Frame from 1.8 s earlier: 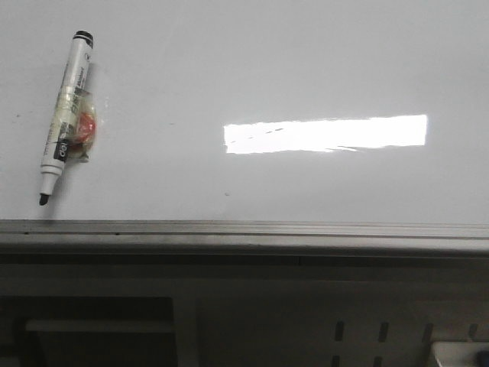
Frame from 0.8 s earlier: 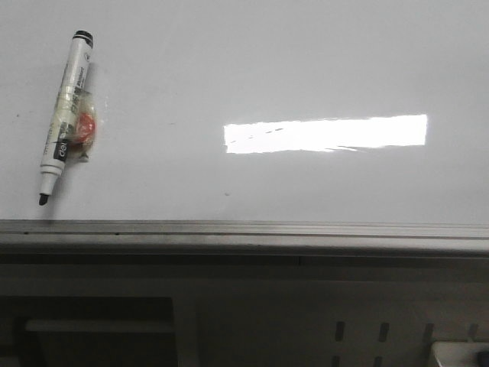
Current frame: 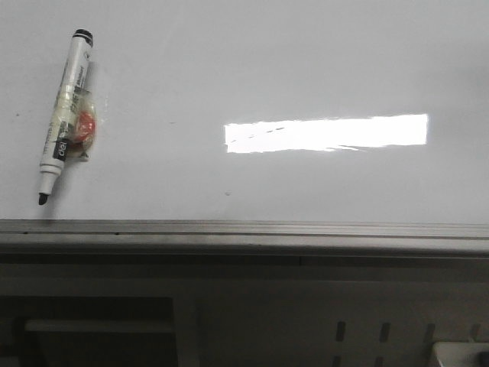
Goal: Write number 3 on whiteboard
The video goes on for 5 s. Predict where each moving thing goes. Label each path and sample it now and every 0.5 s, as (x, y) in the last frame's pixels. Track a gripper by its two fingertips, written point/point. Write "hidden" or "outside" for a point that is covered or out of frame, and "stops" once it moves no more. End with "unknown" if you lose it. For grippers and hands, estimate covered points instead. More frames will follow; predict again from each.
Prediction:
white marker with taped red magnet: (67, 116) (67, 116) (67, 116) (69, 114) (83, 62) (72, 12) (67, 12) (67, 12) (60, 14) (166, 9) (248, 3)
left gripper: outside outside (57, 157)/(9, 176) (67, 182)/(43, 195) (60, 125)/(52, 124) (29, 76)/(42, 59) (21, 77)/(36, 59) (21, 78)/(35, 60) (20, 77)/(35, 58) outside outside

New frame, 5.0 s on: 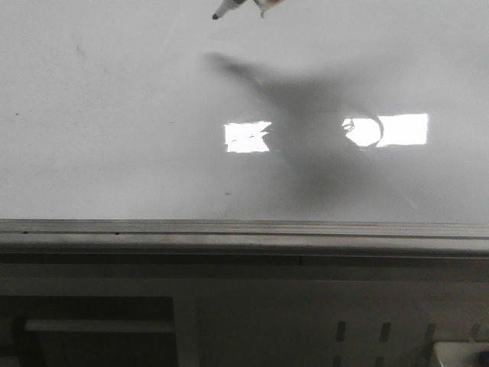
white marker with taped red magnet: (248, 3) (260, 27) (296, 17) (305, 26) (314, 35) (312, 52) (265, 100) hidden hidden hidden hidden
right gripper: outside (258, 17)/(269, 18) (298, 6)/(309, 8) (307, 14)/(318, 16) (315, 22)/(327, 25) (312, 38)/(324, 42) (258, 89)/(272, 91) outside outside outside outside

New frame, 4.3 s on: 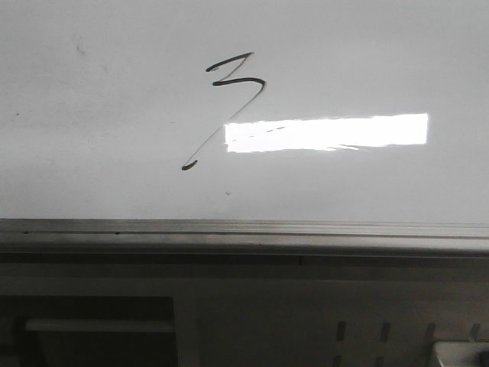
white marker with taped red magnet: hidden hidden hidden hidden (52, 9) (74, 12) (98, 21) (106, 23) (119, 38) (120, 46) (117, 48)
left gripper: outside outside outside outside (104, 9)/(83, 17) (108, 26)/(86, 35) (126, 51)/(107, 59) (132, 57)/(113, 64) (139, 55)/(117, 67) (147, 52)/(121, 65) (157, 47)/(125, 63)

